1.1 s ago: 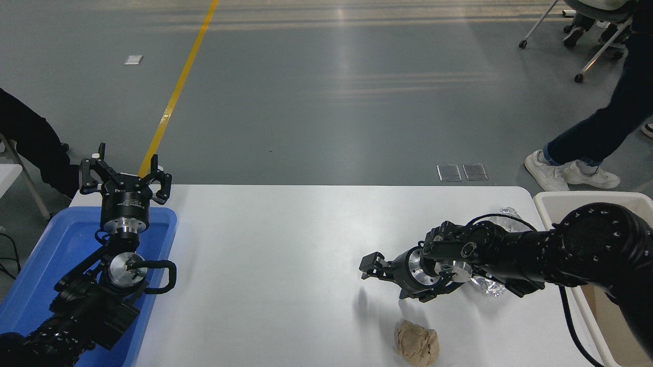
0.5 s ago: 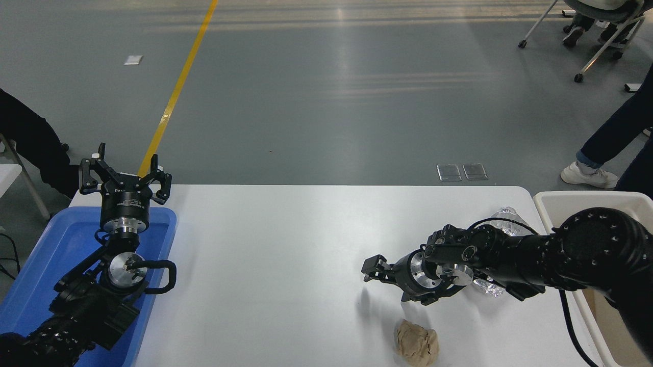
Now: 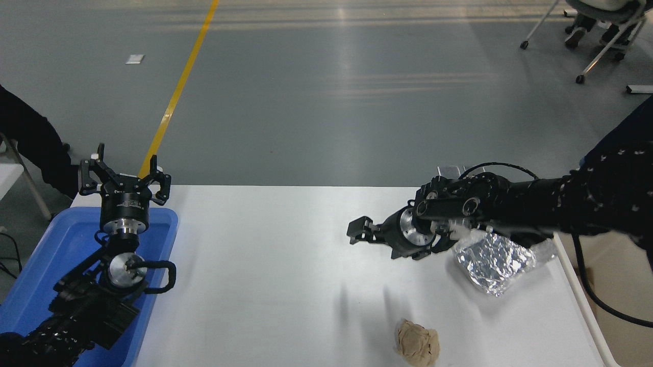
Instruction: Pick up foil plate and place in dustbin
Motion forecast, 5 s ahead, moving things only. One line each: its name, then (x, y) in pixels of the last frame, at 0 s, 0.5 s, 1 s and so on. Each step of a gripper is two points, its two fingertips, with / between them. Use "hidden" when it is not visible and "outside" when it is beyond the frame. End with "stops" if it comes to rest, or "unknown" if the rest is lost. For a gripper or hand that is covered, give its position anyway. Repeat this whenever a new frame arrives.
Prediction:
crumpled foil plate: (500, 252) (500, 252) (500, 252) (500, 252) (500, 252) (500, 252) (500, 252) (497, 250) (520, 223) (536, 133) (588, 129)
robot's right gripper: (357, 242)/(395, 255) (429, 182)/(476, 195) (495, 156)/(554, 158) (554, 164)/(616, 173) (577, 217)/(629, 239) (538, 243)/(578, 269) (515, 270)/(528, 280) (512, 279)/(512, 279) (550, 244)/(550, 244) (576, 157)/(576, 157) (636, 146)/(636, 146)

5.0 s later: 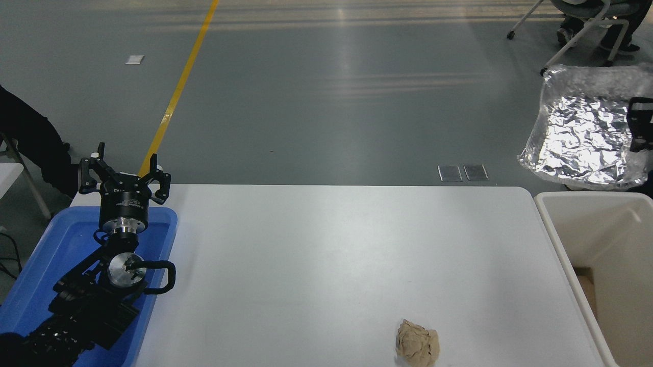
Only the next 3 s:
crumpled foil plate: (589, 128) hidden hidden (641, 296) hidden hidden hidden
robot's right gripper: (639, 146)/(639, 146) outside outside outside (645, 294)/outside (626, 221)/outside (528, 169)/(575, 186)

